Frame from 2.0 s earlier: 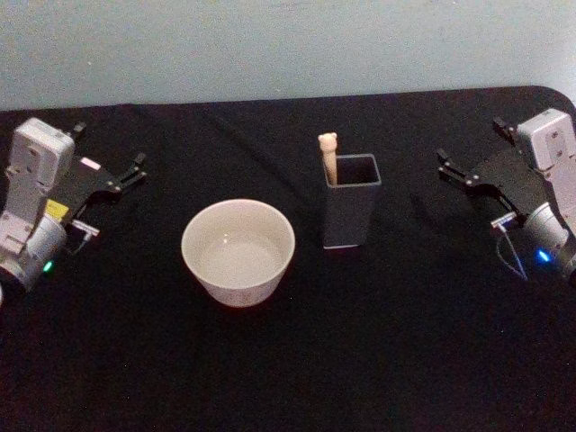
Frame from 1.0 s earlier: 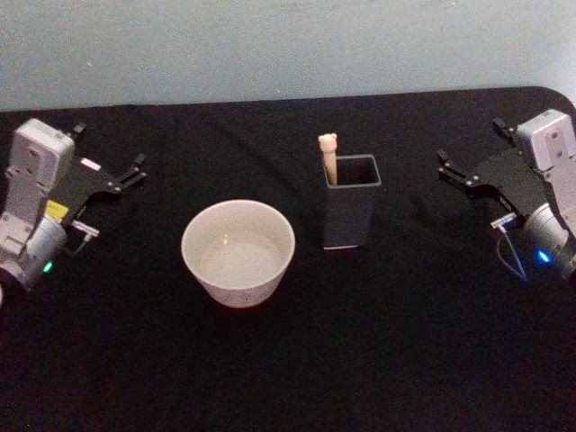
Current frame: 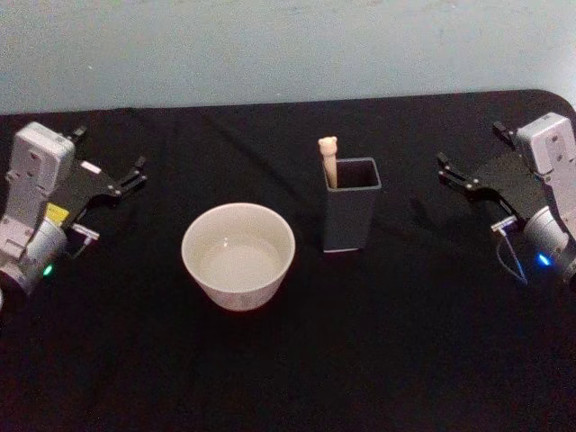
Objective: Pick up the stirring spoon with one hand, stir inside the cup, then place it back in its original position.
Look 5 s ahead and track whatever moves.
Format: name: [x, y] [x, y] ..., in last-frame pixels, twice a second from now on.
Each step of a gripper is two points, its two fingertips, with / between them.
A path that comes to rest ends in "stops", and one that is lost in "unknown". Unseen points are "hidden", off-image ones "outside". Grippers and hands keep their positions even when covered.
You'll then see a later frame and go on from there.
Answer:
robot's right gripper: [443, 152]/[496, 122] [443, 152]/[496, 122] [427, 149]/[479, 118] [381, 137]/[431, 106] [336, 183]/[377, 145] [315, 169]/[355, 132] [306, 162]/[346, 127] [302, 161]/[342, 127] [307, 156]/[337, 130] [318, 147]/[329, 138] [320, 145]/[328, 138]

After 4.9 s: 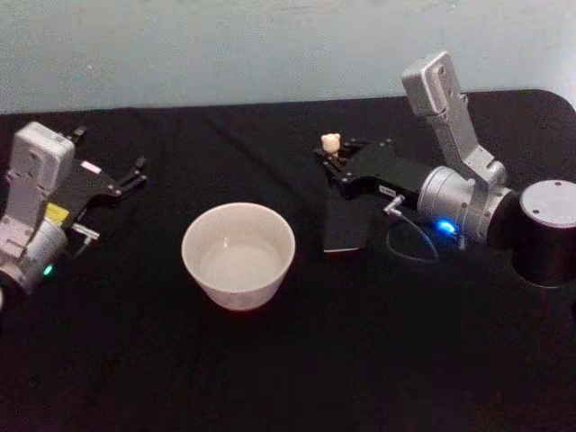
metal spoon with bear handle: [335, 187] [334, 152] [329, 117] [294, 112] [264, 148] [255, 187] [249, 211] [249, 214] [249, 216] [242, 219] [233, 222]
robot's right gripper: [320, 146]/[328, 140] [325, 111]/[334, 104] [315, 66]/[325, 58] [279, 61]/[288, 53] [244, 108]/[253, 100] [235, 149]/[244, 140] [235, 176]/[243, 167] [235, 179]/[242, 170] [234, 175]/[242, 166] [238, 180]/[245, 171] [218, 206]/[226, 195]

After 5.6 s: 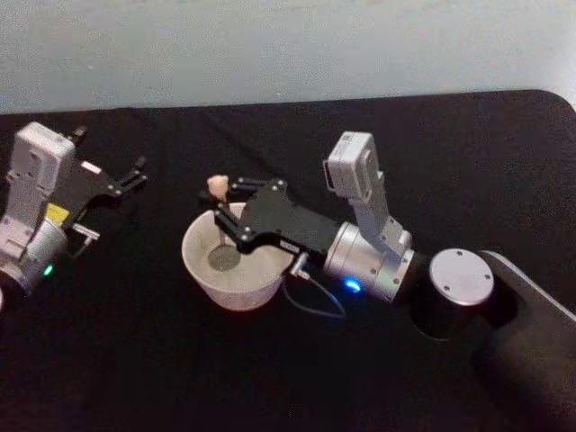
metal spoon with bear handle: [221, 226] [230, 228] [238, 230] [240, 232] [227, 220] [234, 208] [240, 214] [236, 229] [226, 230] [232, 215] [238, 209]
robot's right gripper: [205, 187]/[212, 177] [227, 168]/[235, 159] [240, 180]/[248, 171] [223, 198]/[231, 188] [203, 188]/[211, 178] [218, 167]/[226, 158] [237, 173]/[245, 164] [226, 193]/[234, 183] [203, 191]/[211, 182] [210, 172]/[218, 163] [224, 180]/[232, 171]

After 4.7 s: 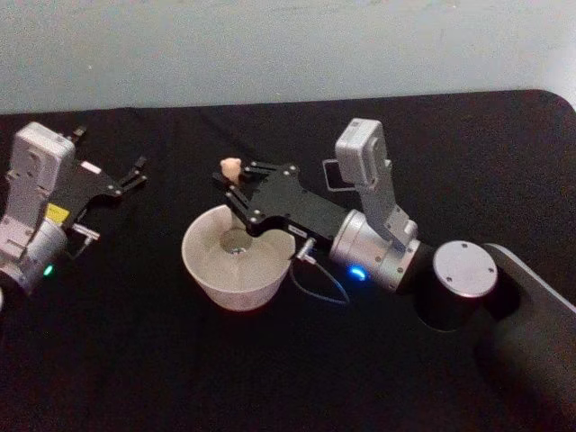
metal spoon with bear handle: [234, 209] [239, 208] [244, 168] [277, 120] [316, 97] [353, 112] [357, 133] [351, 161] [348, 181] [347, 190] [342, 191]
robot's right gripper: [219, 170]/[227, 161] [224, 177]/[232, 168] [230, 129]/[239, 120] [260, 69]/[270, 59] [318, 45]/[328, 36] [350, 69]/[360, 60] [356, 88]/[367, 80] [345, 121]/[354, 114] [341, 147]/[350, 140] [341, 152]/[350, 145] [335, 154]/[353, 141]

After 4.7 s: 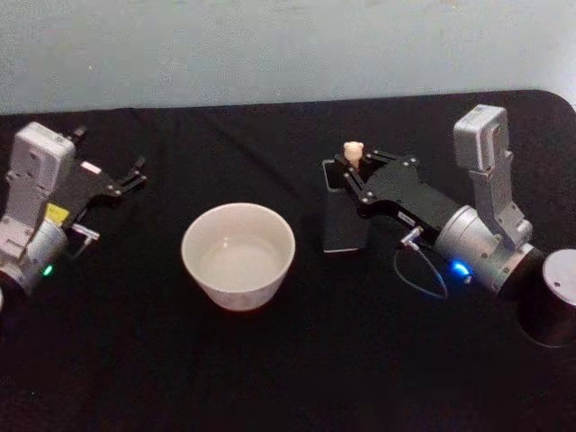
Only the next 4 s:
robot's right gripper: [341, 152]/[350, 145] [330, 157]/[357, 137] [322, 165]/[367, 131] [364, 101]/[420, 75] [384, 145]/[438, 126] [382, 153]/[434, 134] stops

